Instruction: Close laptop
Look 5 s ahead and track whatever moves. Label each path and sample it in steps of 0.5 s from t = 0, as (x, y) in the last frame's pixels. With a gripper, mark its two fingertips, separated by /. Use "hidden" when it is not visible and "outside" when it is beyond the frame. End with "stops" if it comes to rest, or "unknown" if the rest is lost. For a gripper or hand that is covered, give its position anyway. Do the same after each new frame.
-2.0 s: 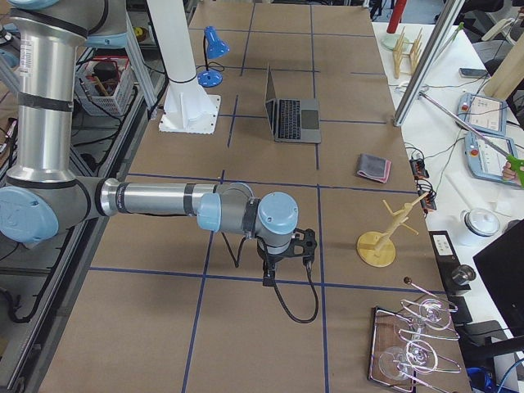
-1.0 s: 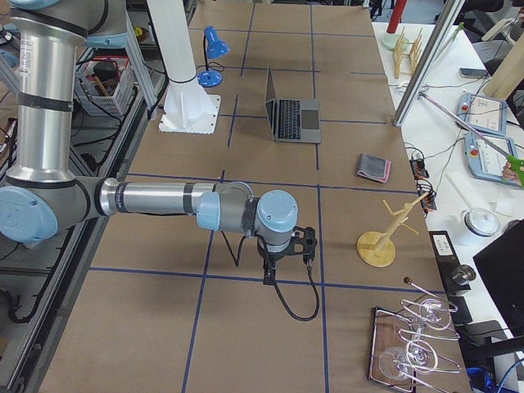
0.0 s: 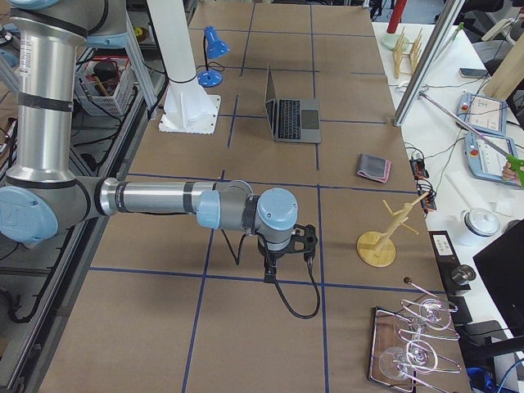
left gripper: (269, 282)/(269, 280) (272, 278)/(272, 276) (276, 269)/(276, 267) (283, 226)/(283, 224) (283, 183)/(283, 181) (271, 139)/(270, 137) (257, 108)/(256, 106) (247, 100)/(244, 99) (255, 99)/(251, 99) (263, 98)/(258, 99) (274, 100)/(269, 101)
right gripper: outside outside outside outside outside outside (255, 39)/(258, 39) (247, 49)/(251, 49) (254, 55)/(257, 55) (260, 61)/(264, 61) (272, 65)/(276, 65)

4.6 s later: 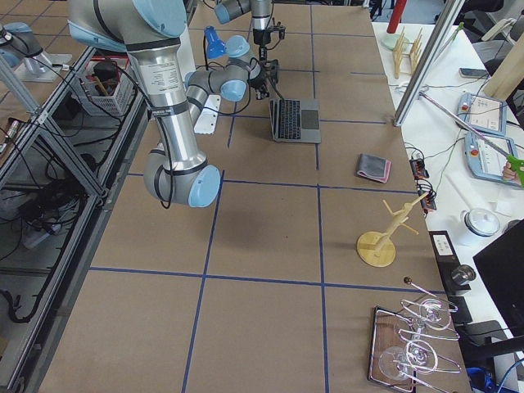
left gripper: (264, 98)/(260, 99) (276, 100)/(272, 101) (288, 102)/(284, 103) (298, 106)/(293, 107) (305, 111)/(300, 112) (312, 117)/(307, 117) (318, 119)/(313, 119) (323, 116)/(319, 116) (323, 124)/(320, 122) (320, 144)/(319, 142) (317, 183)/(316, 181)
right gripper: (261, 62)/(265, 62) (275, 65)/(280, 65) (290, 69)/(294, 69) (299, 74)/(303, 74) (304, 82)/(308, 82) (308, 90)/(312, 90) (311, 94)/(315, 94) (314, 93)/(318, 93) (316, 79)/(320, 79) (315, 55)/(318, 55) (307, 24)/(310, 24)

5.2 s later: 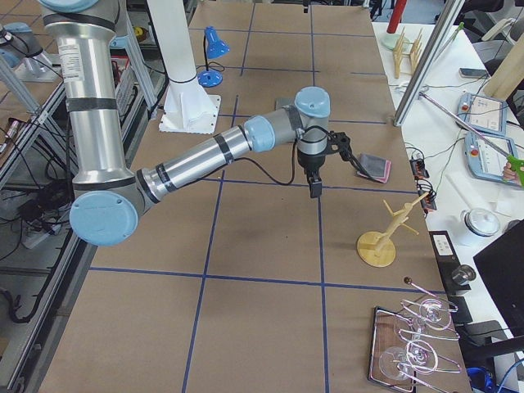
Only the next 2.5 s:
left gripper: (316, 197)/(315, 195) (301, 240)/(301, 237) (287, 281)/(287, 279) (281, 292)/(281, 290) (278, 294)/(278, 292) (277, 296)/(277, 293)

